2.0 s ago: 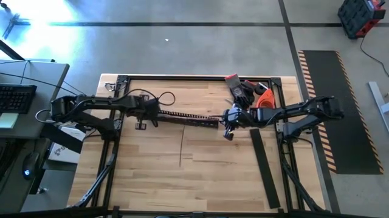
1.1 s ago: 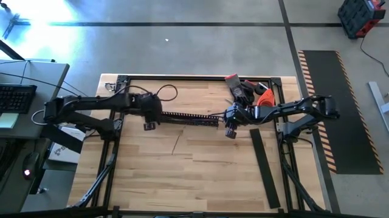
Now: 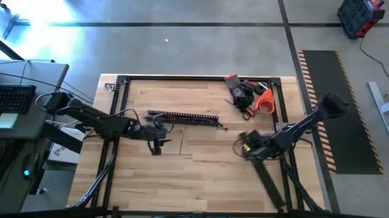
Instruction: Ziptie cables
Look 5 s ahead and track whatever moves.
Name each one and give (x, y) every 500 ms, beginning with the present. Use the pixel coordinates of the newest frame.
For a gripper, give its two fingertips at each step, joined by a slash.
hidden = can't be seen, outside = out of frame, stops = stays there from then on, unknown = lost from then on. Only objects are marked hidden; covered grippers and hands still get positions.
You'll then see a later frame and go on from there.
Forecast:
flat black duct cover: (262, 170) (228, 172) (215, 169) (213, 166) (212, 161) (211, 156) (198, 128) (184, 114) (182, 113) (183, 115) (183, 116)
black zip tie: (183, 137) (183, 137) (183, 137) (183, 137) (183, 137) (183, 137) hidden hidden hidden (170, 104) (169, 104)
robot's left gripper: (172, 133)/(172, 139) (170, 140)/(171, 146) (169, 142)/(169, 148) (168, 146)/(168, 152) (167, 147)/(167, 154) (167, 139)/(168, 145) (151, 110)/(154, 116) (145, 100)/(145, 101) (148, 103)/(148, 104) (149, 107)/(149, 107) (151, 108)/(151, 108)
robot's right gripper: (246, 149)/(253, 145) (203, 158)/(206, 150) (193, 167)/(193, 157) (191, 179)/(190, 163) (192, 179)/(192, 168) (186, 166)/(185, 158) (171, 134)/(172, 126) (159, 113)/(161, 106) (158, 114)/(159, 108) (158, 118)/(160, 112) (158, 119)/(160, 112)

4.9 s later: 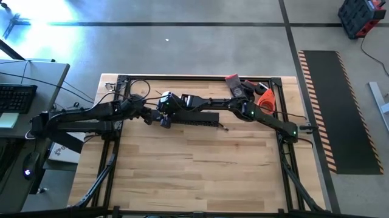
robot's left gripper: (150, 109)/(150, 109) (152, 109)/(152, 109) (154, 109)/(154, 109) (154, 109)/(154, 109) (153, 111)/(153, 111) (153, 112)/(153, 112) (153, 112)/(153, 112) (153, 113)/(153, 113) stops

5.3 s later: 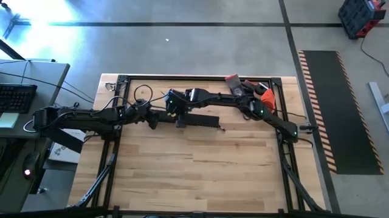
black slotted cable duct: (184, 119) (183, 118) (183, 117) (183, 117) (183, 117) (184, 117) (186, 118) (188, 118) (191, 118) stops
flat black duct cover: (184, 117) (183, 117) (183, 116) (183, 116) (183, 116) (184, 116) (186, 117) (188, 117) (191, 117) stops
cable bundle: (184, 121) (184, 120) (184, 120) (184, 120) (184, 120) (184, 120) (187, 120) (189, 120) (191, 120) stops
black zip tie: (174, 104) (174, 104) (174, 104) (174, 104) (174, 104) (175, 104) (177, 104) (180, 105) (182, 105) stops
robot's left gripper: (155, 115)/(155, 115) (155, 114)/(155, 114) (154, 113)/(154, 113) (154, 112)/(154, 112) (154, 112)/(154, 112) (155, 113)/(155, 113) (166, 109)/(166, 109) (148, 117)/(148, 117) (156, 118)/(156, 118) (155, 116)/(155, 116) (156, 114)/(156, 114)
robot's right gripper: (174, 119)/(174, 111) (193, 114)/(193, 113) (197, 108)/(197, 108) (194, 103)/(194, 103) (199, 116)/(199, 116) (207, 119)/(207, 119) (233, 114)/(233, 114) (235, 117)/(235, 117) (225, 119)/(225, 119) (231, 118)/(231, 118) (239, 120)/(239, 120)

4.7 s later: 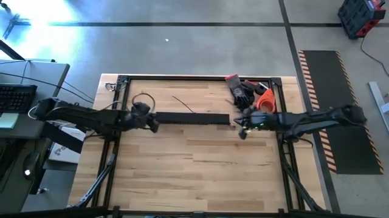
robot's right gripper: (233, 120)/(233, 120) (242, 120)/(242, 120) (244, 123)/(244, 123) (245, 123)/(245, 123) (247, 132)/(247, 132) (247, 133)/(247, 133) (246, 130)/(246, 130) stops

